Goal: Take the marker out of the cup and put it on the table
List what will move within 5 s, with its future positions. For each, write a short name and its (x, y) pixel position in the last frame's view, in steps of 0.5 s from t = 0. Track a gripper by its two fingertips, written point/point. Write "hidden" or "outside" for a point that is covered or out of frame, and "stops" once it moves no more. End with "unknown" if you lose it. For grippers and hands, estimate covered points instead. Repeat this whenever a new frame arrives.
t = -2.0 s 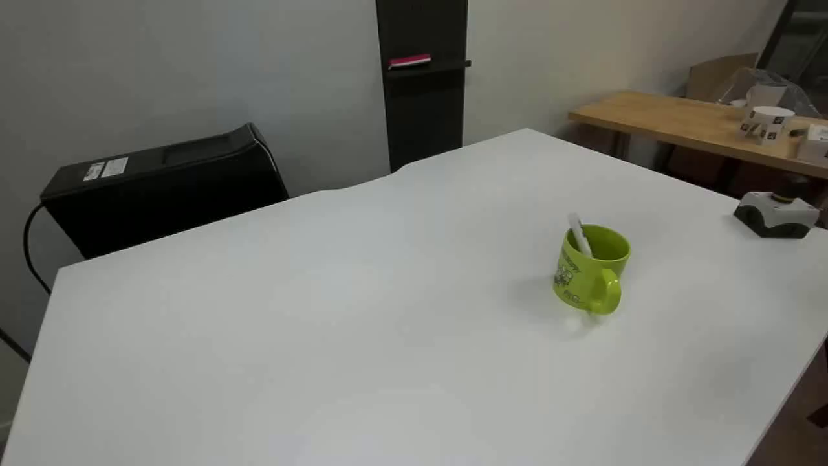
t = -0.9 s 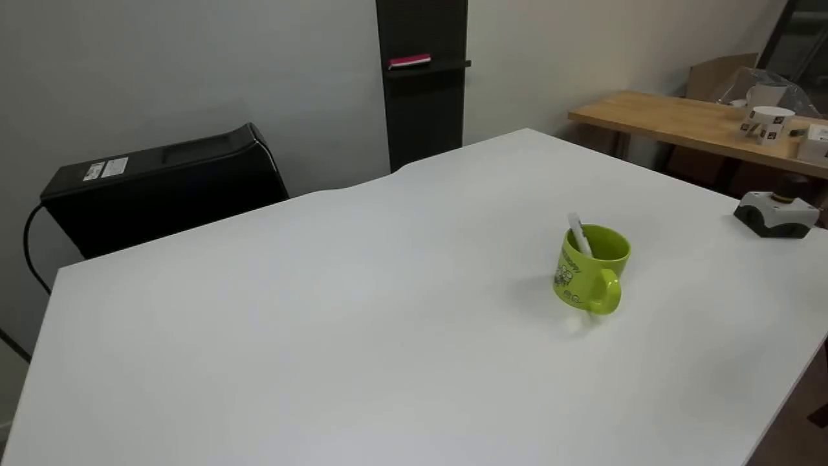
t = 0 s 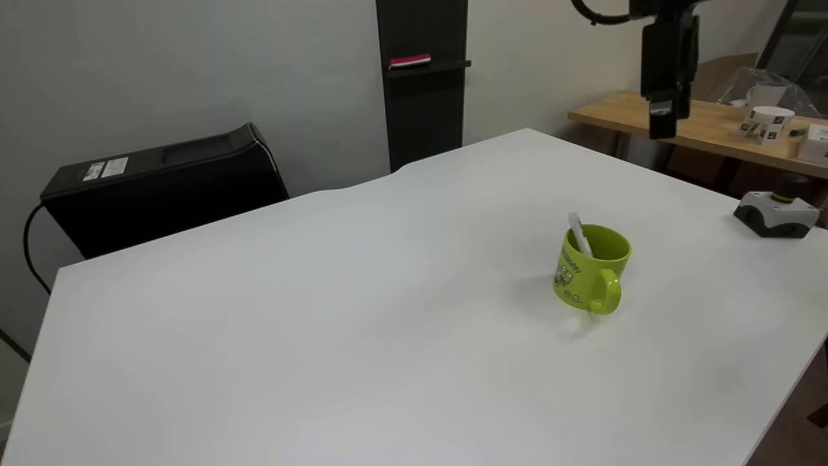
gripper: (675, 118)/(661, 137) (644, 173)/(622, 194) (628, 205)/(602, 228) (613, 192)/(585, 217) (608, 193)/(581, 218) (608, 193)/(581, 218) (609, 196)/(581, 222) (604, 202)/(577, 228) (591, 208)/(565, 233) (580, 221)/(568, 234) (583, 225)/(581, 227)

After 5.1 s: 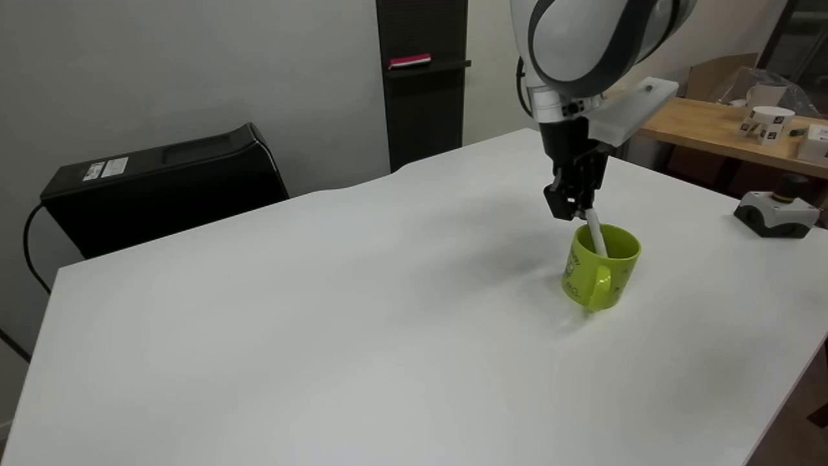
white marker with blue cap: (600, 249) (600, 249) (600, 249) (600, 249) (600, 249) (607, 246) (615, 236) (606, 192) (569, 162) (523, 165) (492, 205)
green mug: (600, 267) (600, 267) (600, 267) (600, 267) (600, 267) (600, 266) (609, 260) (612, 253) stops
gripper: (584, 220)/(583, 222) (583, 195)/(578, 199) (600, 182)/(579, 202) (618, 185)/(583, 211) (620, 197)/(582, 218) (615, 215)/(596, 225) (613, 213)/(604, 219) (602, 167)/(593, 172) (579, 117)/(570, 122) (527, 141)/(518, 146) (495, 187)/(486, 191)

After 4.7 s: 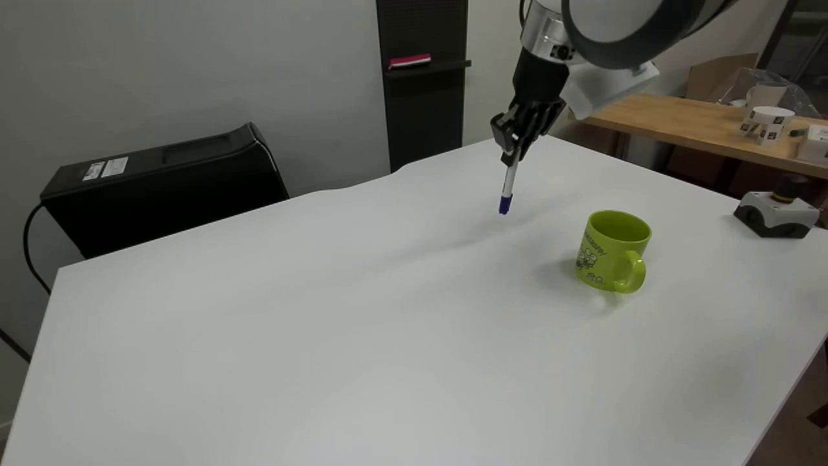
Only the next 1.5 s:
white marker with blue cap: (510, 180) (485, 218) (490, 265) (492, 265)
gripper: (515, 158)/(506, 163) (491, 193)/(481, 198) (505, 191)/(477, 208) (553, 190)/(520, 214)

